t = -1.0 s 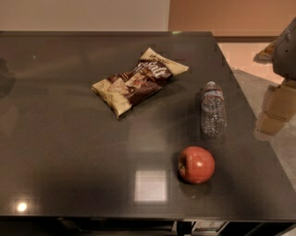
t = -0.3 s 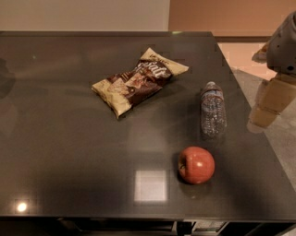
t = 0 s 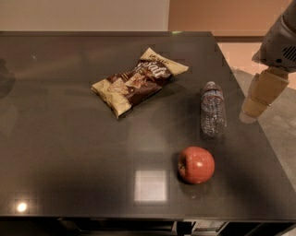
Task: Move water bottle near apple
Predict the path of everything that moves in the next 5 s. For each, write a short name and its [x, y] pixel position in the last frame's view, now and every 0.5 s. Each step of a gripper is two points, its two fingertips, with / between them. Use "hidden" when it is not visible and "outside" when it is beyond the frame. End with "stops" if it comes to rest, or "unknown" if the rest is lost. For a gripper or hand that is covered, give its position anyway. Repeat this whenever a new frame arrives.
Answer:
robot gripper: [246, 120]/[253, 59] [236, 110]/[252, 61] [221, 106]/[248, 67] [204, 106]/[243, 75] [194, 104]/[244, 81] [189, 101]/[248, 85] [185, 100]/[248, 90] [197, 104]/[233, 101] [202, 106]/[226, 104] [200, 106]/[221, 102] [194, 106]/[212, 100]

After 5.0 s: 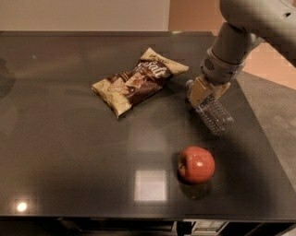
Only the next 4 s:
clear plastic water bottle: [210, 108] [199, 109] [193, 110] [189, 111] [187, 114] [186, 119] [186, 124] [186, 127] [187, 131]
robot gripper: [194, 106]/[212, 100] [184, 109]/[198, 100] [179, 113]/[191, 101] [177, 116]/[186, 102] [175, 121]/[183, 106] [175, 127]/[182, 110] [176, 132]/[183, 115] [177, 137]/[183, 118] [178, 141]/[184, 120]

